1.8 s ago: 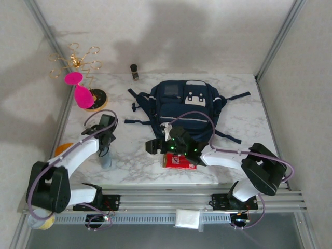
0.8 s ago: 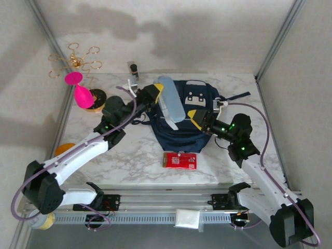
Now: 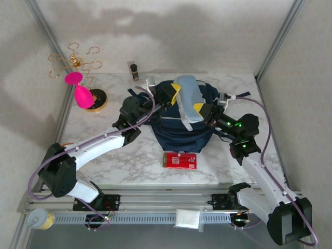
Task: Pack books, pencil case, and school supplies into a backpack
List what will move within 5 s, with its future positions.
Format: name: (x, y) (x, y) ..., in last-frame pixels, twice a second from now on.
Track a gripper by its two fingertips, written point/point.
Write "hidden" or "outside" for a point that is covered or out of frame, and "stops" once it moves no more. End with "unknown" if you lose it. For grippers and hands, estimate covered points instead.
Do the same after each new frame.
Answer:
light blue pencil case: (190, 100) (222, 99) (225, 109) (223, 113) (223, 115) (222, 116) (222, 118) (214, 123) (208, 126) hidden hidden
left gripper: (178, 85)/(181, 87) (181, 110)/(180, 117) (185, 128)/(181, 137) (187, 125)/(184, 129) (186, 123)/(184, 126) (184, 123)/(182, 126) (183, 123)/(181, 127) (184, 118)/(182, 121) (186, 112)/(184, 115) (189, 99)/(188, 103) (188, 96)/(187, 100)
right gripper: (196, 109)/(193, 105) (225, 107)/(223, 104) (227, 115)/(225, 112) (226, 118)/(224, 115) (225, 120)/(224, 117) (225, 122)/(223, 119) (225, 125)/(223, 121) (218, 128)/(216, 125) (210, 129)/(208, 126) (195, 121)/(194, 117) (191, 118)/(190, 113)

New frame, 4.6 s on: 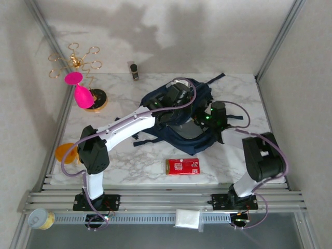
navy backpack: (180, 115) (179, 115) (179, 114) (178, 114) (180, 113) (181, 112) (181, 110) (181, 108) stops
left gripper: (190, 97)/(188, 100) (188, 96)/(187, 99) (186, 95)/(186, 99) (184, 96)/(184, 100) (181, 104)/(182, 110) (171, 111)/(173, 118) (162, 110)/(164, 116) (160, 109)/(163, 113) stops
right gripper: (192, 119)/(191, 115) (190, 118)/(190, 112) (189, 116)/(190, 109) (188, 117)/(190, 109) (190, 129)/(193, 122) (195, 129)/(198, 123) (191, 121)/(192, 115) (173, 128)/(173, 121) (166, 134)/(166, 128) (169, 135)/(169, 130) (171, 135)/(171, 130)

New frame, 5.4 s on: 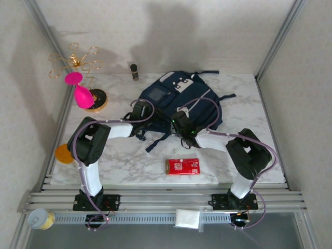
right gripper: (172, 134)/(172, 130) (169, 135)/(168, 131) (166, 131)/(166, 127) (167, 129)/(166, 124) (172, 130)/(171, 125) (173, 130)/(172, 126) (170, 129)/(169, 125) (169, 127)/(169, 123) (170, 125)/(169, 122) (171, 125)/(171, 122) (173, 127)/(172, 124)

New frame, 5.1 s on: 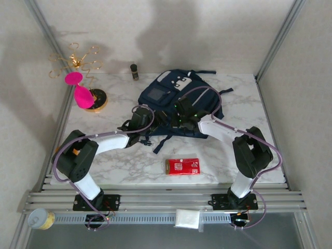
navy backpack: (181, 104) (181, 104) (178, 104) (176, 105) (175, 105) (175, 105) (173, 107) (172, 108) (172, 108) (169, 109) (166, 109)
left gripper: (163, 111)/(167, 117) (169, 111)/(167, 121) (165, 110)/(163, 118) (160, 107)/(157, 114) (173, 115)/(169, 124) (175, 120)/(173, 125) (165, 117)/(163, 121) (162, 115)/(158, 125) (167, 120)/(164, 130) (159, 119)/(158, 125) (149, 112)/(145, 121)
right gripper: (173, 127)/(173, 124) (173, 128)/(173, 125) (179, 130)/(179, 127) (184, 133)/(184, 130) (182, 135)/(182, 131) (183, 136)/(182, 133) (189, 133)/(189, 129) (179, 136)/(178, 133) (176, 137)/(175, 134) (181, 138)/(181, 135) (179, 136)/(178, 133)

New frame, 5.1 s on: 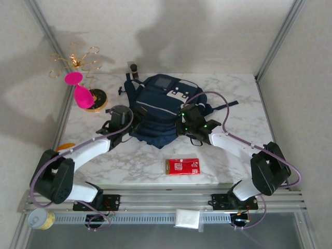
left gripper: (147, 110)/(142, 120) (168, 120)/(164, 129) (158, 122)/(155, 127) (150, 122)/(148, 126) (144, 122)/(142, 125) (142, 122)/(140, 125) (143, 120)/(141, 124) stops
right gripper: (178, 135)/(177, 132) (177, 137)/(177, 134) (182, 134)/(181, 131) (180, 133)/(180, 129) (170, 133)/(169, 128) (160, 133)/(160, 126) (158, 131)/(157, 125) (168, 131)/(167, 127) (172, 130)/(172, 125) (174, 129)/(174, 122) (172, 124)/(173, 116)

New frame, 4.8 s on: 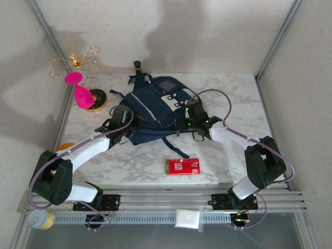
navy backpack: (159, 109) (159, 109) (159, 109) (159, 109) (158, 109) (158, 109) (158, 109) (163, 111) (167, 111) stops
left gripper: (143, 119)/(142, 123) (146, 118)/(146, 124) (149, 117)/(151, 124) (157, 120)/(158, 127) (168, 127)/(167, 133) (170, 129)/(168, 133) (168, 129)/(167, 132) (164, 130)/(162, 134) (163, 130)/(162, 134) (166, 130)/(165, 134) (167, 130)/(165, 134)
right gripper: (176, 128)/(175, 120) (167, 118)/(169, 111) (162, 114)/(166, 107) (165, 117)/(166, 110) (169, 119)/(166, 111) (172, 119)/(169, 110) (171, 119)/(167, 110) (177, 119)/(172, 111) (184, 116)/(177, 108) (181, 122)/(174, 114) (176, 127)/(171, 121)

